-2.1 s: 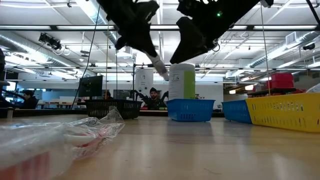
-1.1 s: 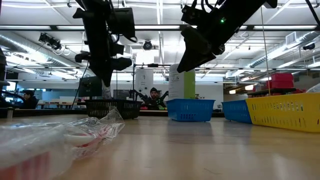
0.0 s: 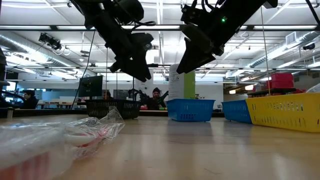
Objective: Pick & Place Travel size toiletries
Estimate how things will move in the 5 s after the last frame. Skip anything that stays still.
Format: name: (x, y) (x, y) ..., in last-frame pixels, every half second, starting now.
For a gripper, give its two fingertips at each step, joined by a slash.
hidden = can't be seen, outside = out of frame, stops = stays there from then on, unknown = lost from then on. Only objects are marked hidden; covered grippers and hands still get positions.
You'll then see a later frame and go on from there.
flat white toiletry packet: (79, 123) (79, 123) (79, 123) (79, 123) (81, 119) (107, 95) (127, 78) (130, 79) (179, 75) (220, 82) hidden
robot's left gripper: (146, 81)/(150, 78) (145, 73)/(148, 67) (121, 69)/(123, 58) (83, 115)/(84, 109) (72, 144)/(71, 148) (106, 103)/(106, 104) (141, 84)/(141, 84) (142, 84)/(143, 85) (145, 81)/(150, 82) (151, 86)/(158, 84) (152, 86)/(156, 84)
robot's right gripper: (178, 72)/(184, 72) (178, 72)/(184, 72) (178, 72)/(184, 72) (178, 72)/(183, 71) (177, 73)/(183, 72) (156, 73)/(155, 77) (146, 79)/(145, 82) (151, 87)/(150, 87) (191, 81)/(191, 80) (247, 67)/(249, 67) (255, 101)/(258, 100)

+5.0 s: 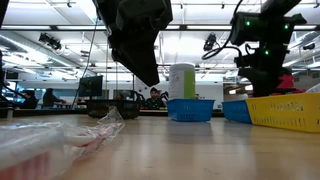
wrapped red and white toothbrush: (53, 146) (53, 146) (53, 146) (57, 143) (84, 118) (101, 73) (119, 28) (135, 16) (150, 12) (160, 15) (171, 27)
robot's left gripper: (152, 86)/(156, 84) (148, 89)/(149, 86) (127, 85)/(109, 86) (114, 142)/(63, 158) (79, 151)/(74, 152) (92, 61)/(91, 61) (103, 28)/(103, 28) (123, 3)/(123, 3) (145, 10)/(145, 10) (150, 12)/(150, 11) (151, 23)/(152, 22)
robot's right gripper: (256, 103)/(259, 102) (250, 103)/(254, 102) (200, 74)/(205, 77) (185, 58)/(189, 62) (183, 54)/(186, 58) (181, 45)/(182, 51) (174, 9)/(172, 18) (157, 13)/(159, 22) outside (156, 1)/(156, 2) (165, 23)/(165, 24)

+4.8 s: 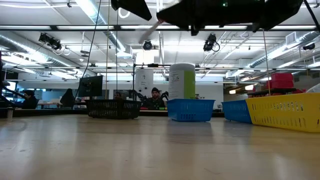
wrapped red and white toothbrush: (161, 21) (205, 34) (229, 45) (254, 56) (278, 67) (240, 106) (219, 125) (229, 105) (244, 71) (260, 37) (282, 38)
yellow plastic basket: (290, 112) (290, 112) (290, 112) (290, 112) (290, 112) (290, 112) (290, 112) (293, 110) (299, 105) (305, 100) (306, 101)
robot's left gripper: (150, 18)/(150, 18) (151, 31)/(154, 29) stops
robot's right gripper: (157, 15)/(157, 15) (196, 31)/(196, 32) (271, 45)/(270, 46) (274, 76)/(273, 76) (282, 50)/(274, 52) (288, 47)/(278, 52) (245, 51)/(227, 58) (236, 137)/(223, 131) (240, 108)/(240, 108) (269, 37)/(268, 38) (297, 39)/(297, 40)

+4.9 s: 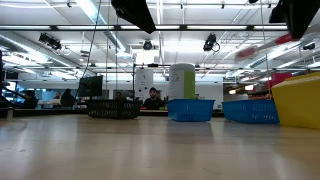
wrapped red and white toothbrush: (284, 39) (269, 29) (239, 26) (243, 34) (262, 36) (301, 25) (314, 30) hidden hidden hidden hidden
robot's left gripper: (152, 33)/(154, 31) (152, 32)/(154, 31) (159, 27)/(159, 27) (168, 27)/(169, 27) (167, 30)/(167, 30) (167, 35)/(167, 35) (165, 40)/(166, 40) (166, 40)/(166, 40) (166, 39)/(166, 39) (173, 42)/(173, 42) (192, 38)/(195, 36)
robot's right gripper: (296, 40)/(295, 41) (278, 32)/(277, 33) (235, 27)/(235, 27) (238, 38)/(238, 39) (258, 40)/(258, 40) outside outside outside outside outside outside

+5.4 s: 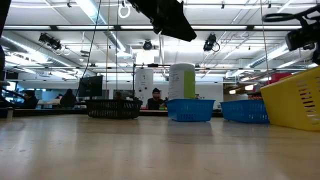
yellow plastic basket: (300, 100) (302, 100) (304, 101) (301, 100) (295, 100) (292, 100) (291, 100) (289, 101) (287, 102) (287, 102) (284, 112)
robot's left gripper: (191, 39)/(195, 37) (190, 42)/(193, 40) (189, 43)/(192, 41) (192, 40)/(195, 37) (212, 40)/(217, 35) (251, 60)/(258, 54) (268, 84)/(277, 80) (262, 97)/(271, 94) (252, 116)/(260, 114) (252, 115)/(261, 113) (241, 125)/(249, 124)
robot's right gripper: outside outside outside outside outside outside outside (313, 105)/(313, 105) (290, 100)/(290, 100) (274, 90)/(275, 93) (269, 99)/(270, 102)

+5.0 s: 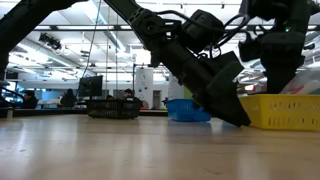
wrapped blue and white toothbrush: hidden hidden hidden hidden hidden hidden (284, 42) (276, 69) (270, 86) (271, 94) (274, 99)
robot's left gripper: (241, 125)/(249, 124) (234, 121)/(241, 119) (199, 72)/(202, 67) (167, 75)/(170, 70) (158, 74)/(161, 69) (158, 74)/(161, 69) (158, 74)/(161, 70) (158, 74)/(160, 70) (158, 74)/(160, 70) (158, 74)/(160, 70) (145, 60)/(146, 56)
robot's right gripper: (269, 99)/(270, 102) (280, 77)/(279, 79) outside/(319, 90) (312, 105)/(311, 102) (304, 115)/(305, 111) (316, 108)/(316, 108) (274, 50)/(275, 50) (261, 71)/(263, 73) (253, 74)/(258, 80) (252, 96)/(253, 96) (248, 66)/(248, 66)

